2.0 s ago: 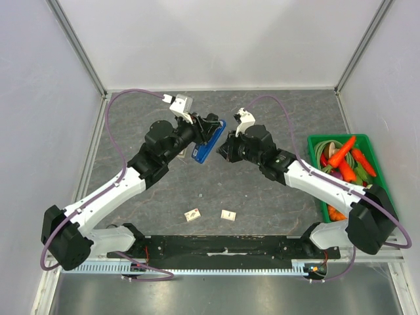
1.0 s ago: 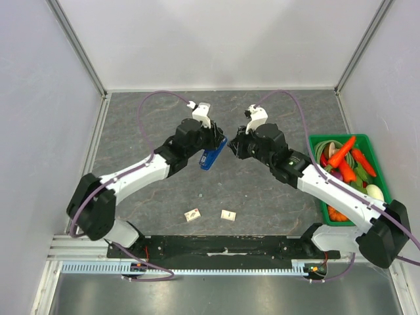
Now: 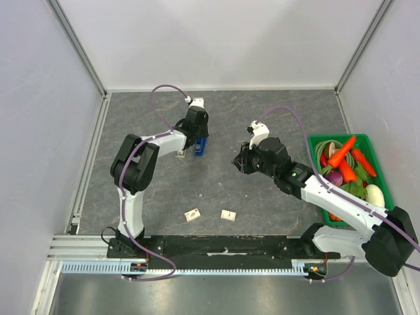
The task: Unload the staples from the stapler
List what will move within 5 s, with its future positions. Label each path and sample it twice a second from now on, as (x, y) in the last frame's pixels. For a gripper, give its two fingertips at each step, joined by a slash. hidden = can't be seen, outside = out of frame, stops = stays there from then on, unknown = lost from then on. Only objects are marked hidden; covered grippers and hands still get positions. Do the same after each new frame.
robot's left gripper: (201, 130)/(206, 130) (201, 131)/(207, 131) (200, 127)/(207, 127) (199, 144)/(207, 144) (188, 179)/(195, 179) (184, 179)/(191, 179) (179, 178)/(185, 178) (179, 179)/(185, 179) (177, 181)/(183, 180) (174, 183)/(180, 183) (173, 183)/(179, 183)
robot's right gripper: (233, 160)/(236, 159) (232, 161)/(236, 160) (232, 163)/(241, 160) (233, 172)/(244, 168) (223, 192)/(233, 187) (203, 197)/(214, 191) (196, 193)/(210, 189) (193, 193)/(207, 191) (196, 195)/(205, 194) (199, 193)/(202, 193) (201, 192)/(202, 192)

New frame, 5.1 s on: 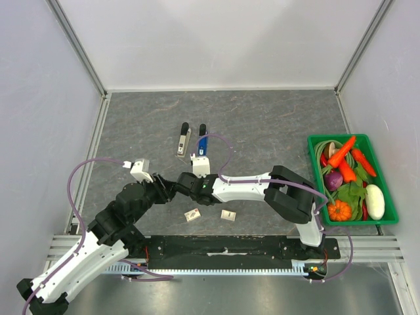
robot's left gripper: (173, 183)/(179, 183) (178, 182)/(184, 182) (182, 181)/(188, 180) stops
robot's right gripper: (201, 192)/(203, 192) (219, 194)/(220, 194) (233, 205)/(234, 205) (228, 213)/(229, 212) (226, 216)/(230, 214) (213, 200)/(221, 197) (217, 186)/(224, 181) (215, 185)/(222, 180) (215, 185)/(222, 180) (217, 184)/(220, 182) (219, 184)/(220, 183)

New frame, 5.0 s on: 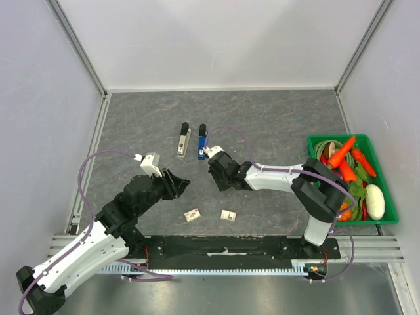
robot's left gripper: (182, 181)/(189, 181) (182, 181)/(189, 181) (183, 181)/(189, 181) (183, 182)/(190, 182) (184, 183)/(190, 182) (189, 192)/(191, 192) (186, 203)/(186, 203) (176, 215)/(176, 215) (178, 219)/(178, 219) (185, 218)/(185, 218) (189, 216)/(189, 216)
robot's right gripper: (219, 184)/(220, 183) (221, 185)/(222, 185) (223, 204)/(224, 204) (225, 214)/(227, 213) (225, 214)/(228, 212) (230, 213)/(236, 210) (235, 217)/(242, 215) (235, 216)/(242, 214) (234, 214)/(240, 212) stops

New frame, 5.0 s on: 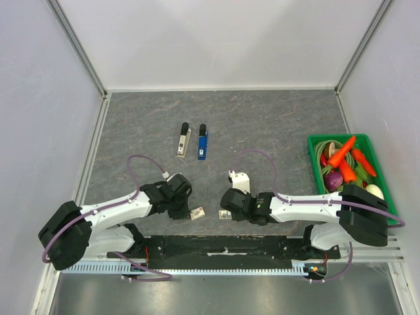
white staple box sleeve: (197, 213) (201, 213) (204, 212) stops
staple box inner tray: (226, 215) (226, 214) (225, 214) (224, 211) (222, 207) (220, 204) (218, 202) (217, 204) (216, 206) (214, 207) (212, 208)
thin staple strip: (224, 214) (224, 214) (223, 214) (222, 211) (220, 208) (218, 204) (217, 203) hidden hidden hidden hidden
robot's left gripper: (189, 216)/(189, 216) (194, 216)/(194, 216) (199, 218)/(199, 218) (202, 219)/(202, 219) (199, 215)/(199, 215) (199, 213)/(199, 213) stops
robot's right gripper: (233, 212)/(237, 211) (233, 211)/(234, 211) (233, 211)/(233, 211) (231, 203)/(231, 203) (229, 198)/(229, 198) (226, 197)/(226, 197) (225, 198)/(225, 198) (227, 200)/(227, 200) stops

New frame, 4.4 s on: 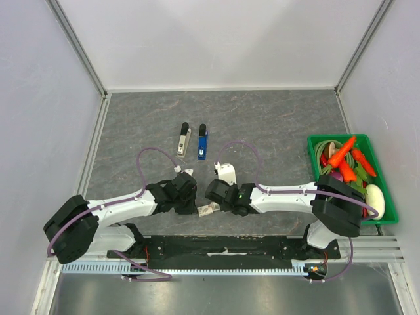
staple box inner tray: (214, 207) (212, 207) (210, 208) (208, 209) (207, 211) (206, 212) hidden hidden hidden hidden hidden
robot's right gripper: (225, 201)/(225, 201) (225, 202)/(225, 202) (224, 203)/(224, 203) (221, 203)/(221, 203) (224, 205)/(224, 205) (222, 205)/(222, 205) (221, 205)/(221, 205) (221, 206)/(221, 206) (215, 209)/(215, 209) (216, 207)/(217, 207) (222, 207)/(224, 207)

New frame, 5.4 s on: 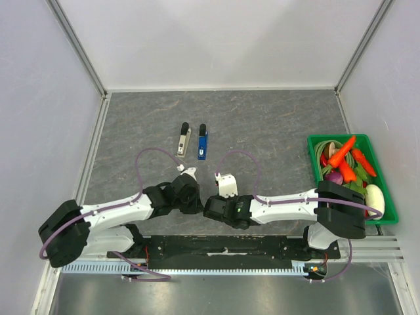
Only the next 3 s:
robot's left gripper: (203, 209)/(203, 209) (203, 209)/(203, 209) (206, 211)/(206, 211) (209, 210)/(209, 210) (207, 203)/(207, 203) (197, 180)/(205, 181) (180, 167)/(200, 172)
robot's right gripper: (225, 211)/(229, 210) (228, 212)/(228, 212) (224, 214)/(224, 214) (225, 213)/(225, 213) (227, 201)/(237, 198) (227, 182)/(249, 177) (233, 163)/(258, 159)

